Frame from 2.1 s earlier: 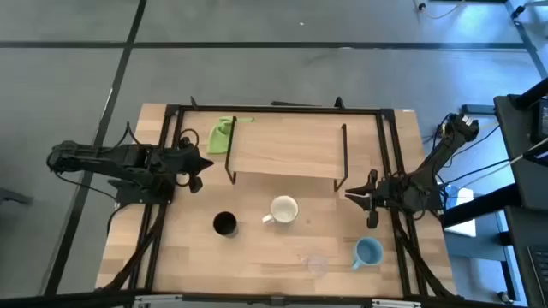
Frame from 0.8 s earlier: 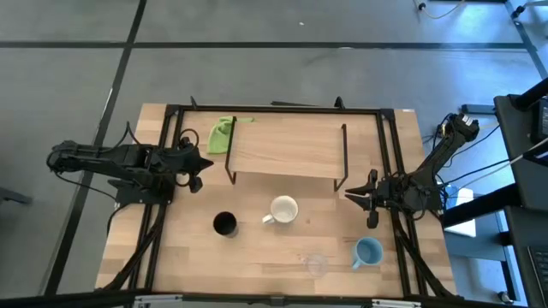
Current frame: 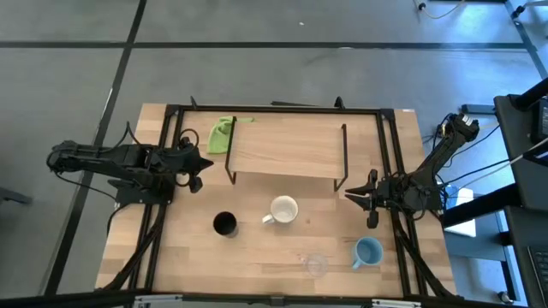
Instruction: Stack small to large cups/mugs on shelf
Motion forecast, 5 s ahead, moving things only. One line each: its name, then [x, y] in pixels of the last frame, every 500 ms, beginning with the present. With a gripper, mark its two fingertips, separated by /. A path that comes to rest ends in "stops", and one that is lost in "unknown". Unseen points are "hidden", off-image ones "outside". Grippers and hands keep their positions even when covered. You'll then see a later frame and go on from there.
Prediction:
robot's left gripper: [214, 163]/[214, 163] [214, 163]/[214, 163] [221, 157]/[221, 157] [225, 147]/[225, 147] [224, 147]/[224, 147] [213, 142]/[213, 142] [237, 175]/[236, 176] [265, 192]/[264, 194] [280, 201]/[279, 203] [285, 215]/[284, 220] [282, 224]/[280, 230]

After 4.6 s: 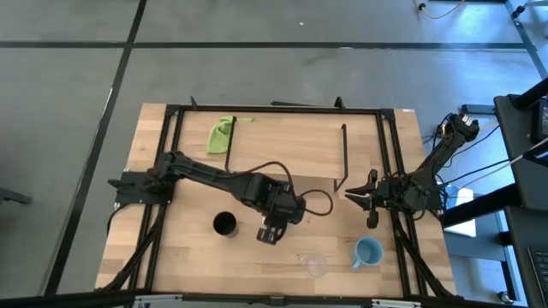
robot's left gripper: [283, 217]/[282, 223] [280, 225]/[278, 231] [281, 222]/[278, 229] [283, 219]/[281, 225] [284, 218]/[282, 224] [281, 220]/[279, 226] [281, 221]/[279, 226] [280, 223]/[280, 224] [278, 224]/[278, 225] [289, 213]/[289, 214] [272, 172]/[272, 173]

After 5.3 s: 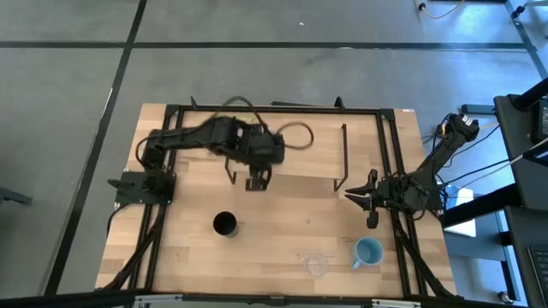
white mug: hidden [261, 146] [250, 139] [247, 140] stops
robot's left gripper: [268, 161]/[268, 163] [265, 146]/[265, 147] [258, 141]/[259, 141] [255, 141]/[255, 142] [255, 141]/[256, 142] [252, 144]/[252, 144] [253, 146]/[254, 147] [253, 146]/[254, 146] [254, 145]/[254, 146] [256, 147]/[257, 148] [255, 147]/[257, 150]

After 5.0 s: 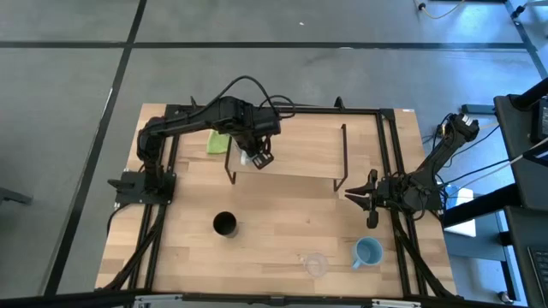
robot's left gripper: [255, 147]/[257, 150] [259, 139]/[262, 143] [264, 144]/[265, 148] [271, 147]/[271, 147] [273, 138]/[273, 138] [268, 137]/[268, 137] [278, 139]/[278, 139] [267, 141]/[267, 141] [249, 165]/[249, 166] [226, 220]/[226, 221] [216, 230]/[217, 233]

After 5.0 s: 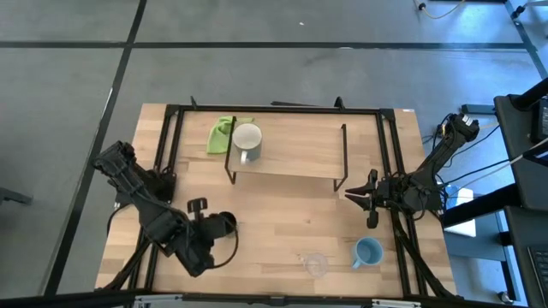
black cup: [225, 224] [225, 224] [225, 224] [225, 224] [225, 226] [226, 227] [229, 227] [234, 228] [245, 213] [265, 175] [269, 162]
robot's left gripper: [216, 230]/[217, 233] [219, 227]/[220, 235] [224, 231]/[223, 239] [222, 232]/[222, 240] [224, 232]/[223, 239] [224, 231]/[224, 238] [226, 232]/[225, 239] [225, 237]/[225, 237] [245, 224]/[245, 224] [264, 176]/[264, 176] [270, 160]/[270, 160]

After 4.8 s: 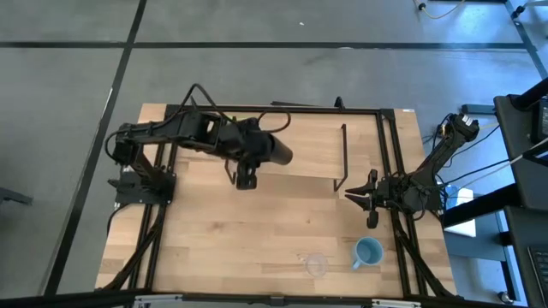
black cup: [277, 151] [257, 179] [236, 206] [241, 216] [241, 216] [238, 218] [234, 221] [230, 224] stops
robot's left gripper: [269, 160]/[269, 160] [268, 168]/[268, 168] [234, 218]/[234, 218] [237, 233]/[238, 234] [241, 230]/[243, 234] [254, 176]/[256, 181] [251, 123]/[252, 127] [255, 133]/[256, 137] [256, 134]/[256, 139] [258, 129]/[258, 133] [277, 119]/[280, 122]

